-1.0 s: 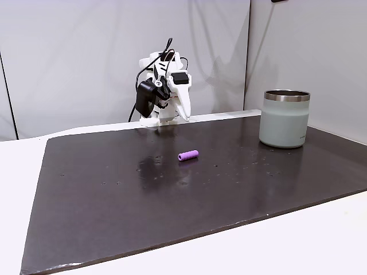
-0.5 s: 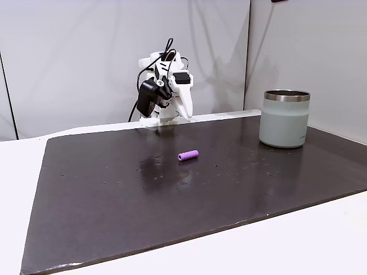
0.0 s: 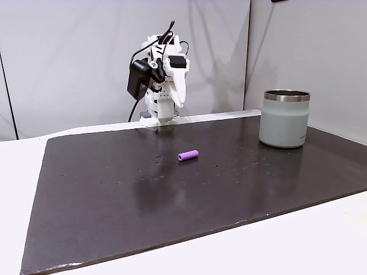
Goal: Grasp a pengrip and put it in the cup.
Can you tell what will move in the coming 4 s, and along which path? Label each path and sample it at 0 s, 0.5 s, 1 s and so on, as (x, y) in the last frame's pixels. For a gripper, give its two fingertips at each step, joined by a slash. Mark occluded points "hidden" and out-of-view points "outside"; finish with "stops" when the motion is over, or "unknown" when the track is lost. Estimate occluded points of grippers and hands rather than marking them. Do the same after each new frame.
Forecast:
purple pen grip: (188, 155) (188, 155) (188, 155) (188, 155) (189, 149) (205, 117) (249, 78) (277, 81) (282, 83)
white robot gripper: (182, 104)/(181, 107) (180, 120)/(176, 124) (185, 141)/(179, 141) (189, 158)/(182, 154) (188, 152)/(184, 149) (205, 119)/(200, 117) (253, 78)/(244, 79) (282, 81)/(272, 82) (287, 83)/(278, 84)

